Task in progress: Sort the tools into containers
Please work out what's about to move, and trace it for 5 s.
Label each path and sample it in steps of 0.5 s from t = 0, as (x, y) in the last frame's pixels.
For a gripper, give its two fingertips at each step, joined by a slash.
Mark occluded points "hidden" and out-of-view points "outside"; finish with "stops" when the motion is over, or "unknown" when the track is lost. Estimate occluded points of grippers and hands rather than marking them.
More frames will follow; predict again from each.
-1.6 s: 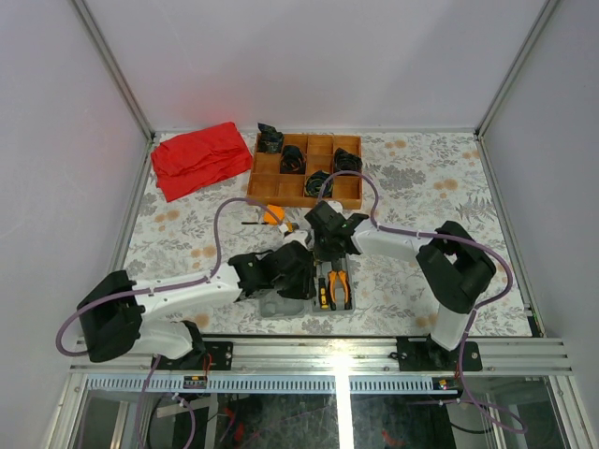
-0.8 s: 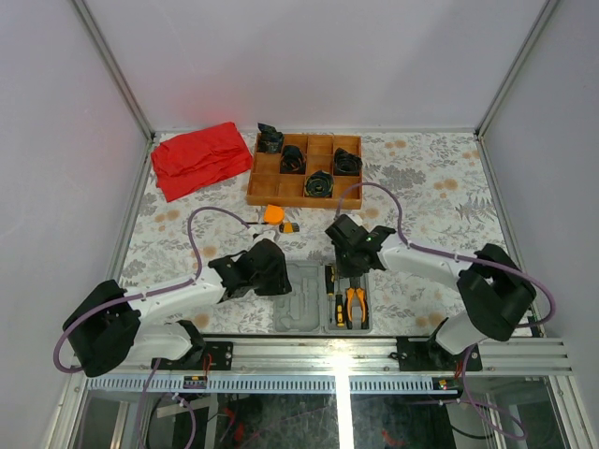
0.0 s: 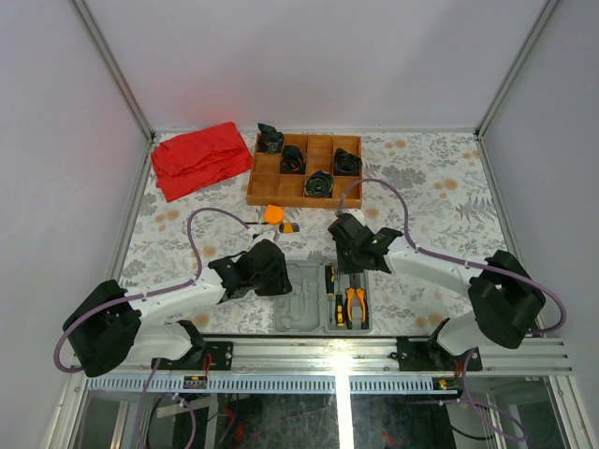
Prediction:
grey tool case: (323, 297) (322, 296) (321, 296) (321, 296) (321, 296) (321, 296) (320, 296) (319, 296) (318, 297) (310, 296) (317, 294)
robot's left gripper: (280, 288)/(290, 287) (280, 288)/(290, 287) (280, 289)/(290, 288) (280, 289)/(291, 288) (281, 284)/(292, 283) (282, 284)/(293, 283) (283, 284)/(294, 283) (279, 281)/(291, 280) (262, 276)/(275, 272) (260, 294)/(274, 291) (272, 292)/(283, 290)
robot's right gripper: (341, 269)/(342, 269) (338, 272)/(338, 272) (335, 271)/(335, 271) (335, 268)/(338, 268) (349, 273)/(351, 273) (337, 292)/(338, 292) (336, 295)/(338, 295) (333, 294)/(338, 293) (363, 279)/(371, 278) (355, 288)/(363, 288) (365, 280)/(372, 281)

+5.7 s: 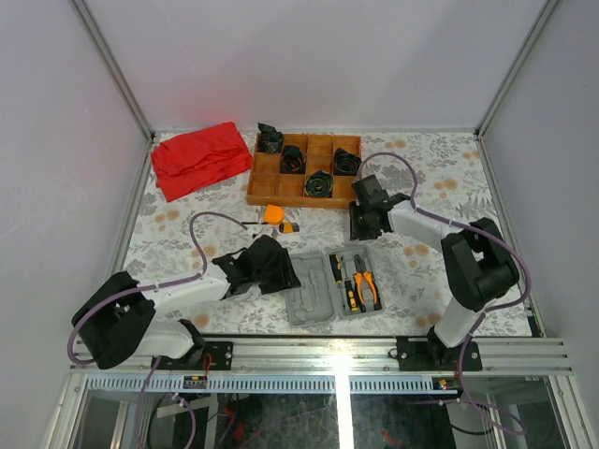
robot's left gripper: (286, 287)/(299, 283) (261, 270)/(280, 263) (228, 252)/(247, 240) (204, 268)/(226, 249) (196, 291)/(216, 271) (200, 298)/(214, 281) (209, 289)/(218, 280) (252, 269)/(264, 265) (292, 299)/(304, 301) (294, 308)/(307, 311) (294, 312)/(307, 314)
robot's right gripper: (352, 238)/(359, 238) (374, 226)/(386, 227) (380, 244)/(393, 245) (375, 251)/(388, 252) (370, 255)/(382, 256) (367, 255)/(379, 257) stops

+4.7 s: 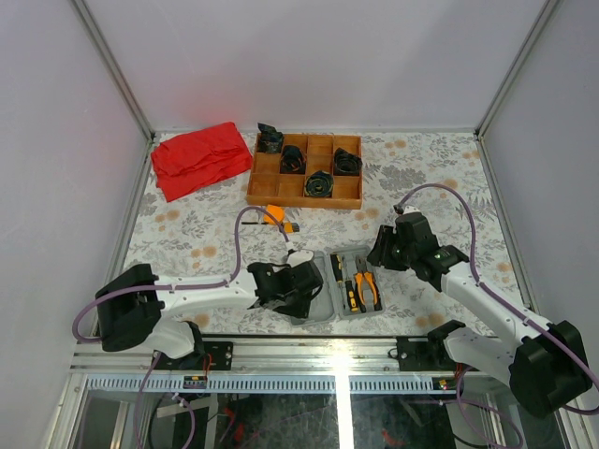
robot's left gripper: (293, 310)/(306, 312) (292, 311)/(309, 315) (290, 301)/(309, 305) (279, 298)/(294, 297) (283, 307)/(294, 307) (282, 310)/(293, 310) (282, 312)/(293, 312) (285, 311)/(294, 312) stops
robot's right gripper: (368, 258)/(381, 260) (368, 259)/(381, 261) (368, 257)/(381, 259) (358, 262)/(367, 263) (313, 297)/(320, 295) (305, 308)/(309, 307) (306, 311)/(308, 311) stops

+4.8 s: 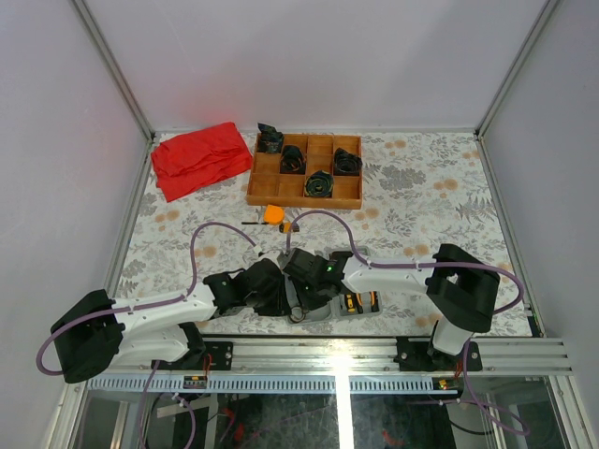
robot's left gripper: (287, 312)/(291, 312) (287, 313)/(290, 313) (289, 312)/(291, 312) (282, 303)/(295, 303) (258, 264)/(275, 260) (248, 232)/(266, 226) (252, 214)/(276, 210) (251, 210)/(277, 212) (252, 209)/(279, 212) (257, 214)/(278, 216) (260, 206)/(277, 207)
robot's right gripper: (305, 311)/(305, 311) (304, 311)/(304, 311) (307, 310)/(307, 310) (307, 288)/(312, 286) (343, 268)/(353, 267) (353, 267)/(364, 265) (357, 269)/(368, 267) (350, 275)/(365, 272) (348, 277)/(363, 275) (348, 277)/(363, 275) (353, 272)/(369, 271)

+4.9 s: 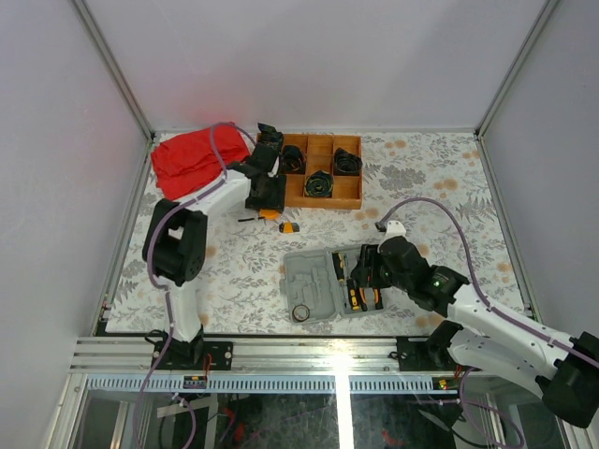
orange tape measure: (270, 210) (279, 213) (294, 217) (306, 227) (307, 230) (306, 233) (306, 235) (306, 236) (314, 240) (327, 242) (336, 241)
robot's left gripper: (259, 209)/(277, 210) (271, 209)/(287, 209) (293, 212)/(303, 214) (307, 226)/(313, 227) (309, 229)/(315, 231) (309, 231)/(313, 232) (308, 235)/(312, 236) (307, 236)/(312, 237) (303, 232)/(312, 233) (284, 222)/(302, 223) (264, 226)/(287, 222)
robot's right gripper: (352, 273)/(367, 272) (353, 255)/(371, 252) (339, 243)/(355, 238) (331, 260)/(346, 240) (310, 251)/(326, 213) (302, 253)/(313, 215) (298, 250)/(306, 219) (298, 248)/(304, 220) (308, 249)/(317, 223) (318, 250)/(330, 229) (332, 247)/(350, 236)

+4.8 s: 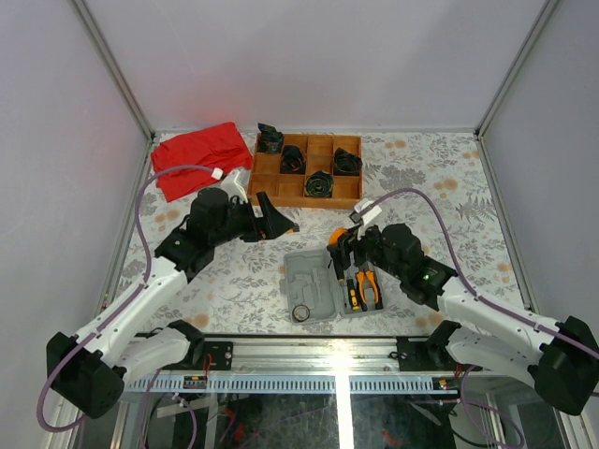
orange tape measure: (337, 239) (334, 244) (323, 259) (309, 281) (310, 280) (301, 271) (300, 268) stops
robot's left gripper: (270, 224)/(292, 222) (258, 227)/(282, 222) (248, 227)/(273, 223) (244, 230)/(270, 225) (243, 230)/(268, 225) (242, 230)/(267, 225) (242, 231)/(268, 226) (243, 232)/(268, 226) (243, 233)/(268, 227) (243, 233)/(268, 228) (247, 242)/(270, 235)
robot's right gripper: (328, 246)/(345, 231) (331, 260)/(349, 250) (313, 264)/(331, 257) (295, 276)/(316, 271) (298, 280)/(318, 277) (289, 269)/(309, 267) (288, 267)/(309, 264) (288, 266)/(309, 264) (289, 263)/(312, 260) (289, 264)/(312, 262) (293, 252)/(317, 249)

